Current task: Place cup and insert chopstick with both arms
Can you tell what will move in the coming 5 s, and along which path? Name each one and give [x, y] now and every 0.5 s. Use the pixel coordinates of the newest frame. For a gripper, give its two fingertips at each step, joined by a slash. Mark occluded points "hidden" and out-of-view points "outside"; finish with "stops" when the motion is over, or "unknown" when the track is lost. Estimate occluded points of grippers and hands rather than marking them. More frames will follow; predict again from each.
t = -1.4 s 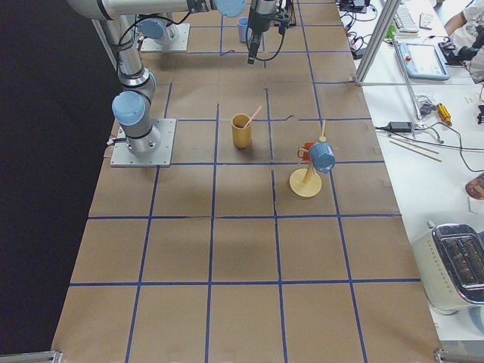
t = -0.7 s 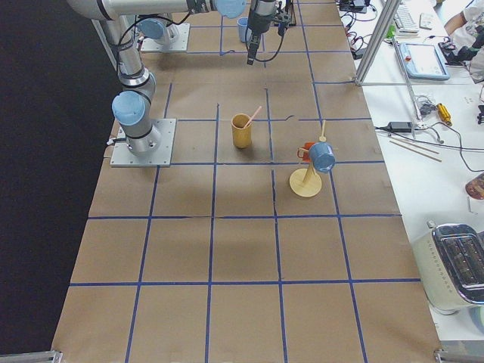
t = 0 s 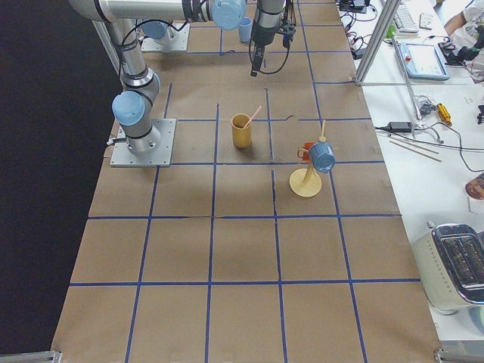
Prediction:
light blue cup: [244, 30] hidden hidden hidden hidden hidden hidden hidden hidden [266, 74] [266, 74]
pink chopstick: [249, 123] [249, 123] [249, 123] [249, 123] [249, 123] [249, 123] [249, 123] [249, 123] [250, 119] [253, 110] [258, 91]
right gripper: [253, 76]/[253, 72] [258, 89]/[258, 84] [262, 102]/[262, 97] [264, 112]/[264, 106] [263, 114]/[263, 108] [261, 116]/[261, 110] [260, 113]/[260, 108] [260, 111]/[260, 108] [263, 104]/[263, 103] [268, 92]/[268, 91] [271, 70]/[271, 68]
left gripper: outside outside outside [244, 21]/[244, 18] [248, 19]/[248, 16] [252, 18]/[252, 15] [261, 43]/[261, 40] [263, 59]/[263, 56] [263, 63]/[263, 59] [262, 53]/[262, 48] [262, 28]/[262, 24]

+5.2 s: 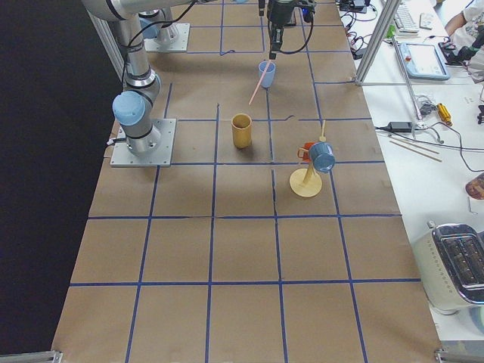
pink chopstick: [260, 82] [265, 69] [270, 57] [274, 44] [272, 49] [269, 54] [268, 59] [273, 67] stops
right gripper: [272, 59]/[272, 57] [275, 48]/[275, 46] [278, 37]/[278, 35] [280, 25]/[280, 24] [278, 30]/[278, 29] [276, 36]/[276, 34] [275, 41]/[275, 39] [277, 44]/[277, 40] [269, 50]/[269, 46] [259, 57]/[259, 53] [251, 62]/[251, 58]

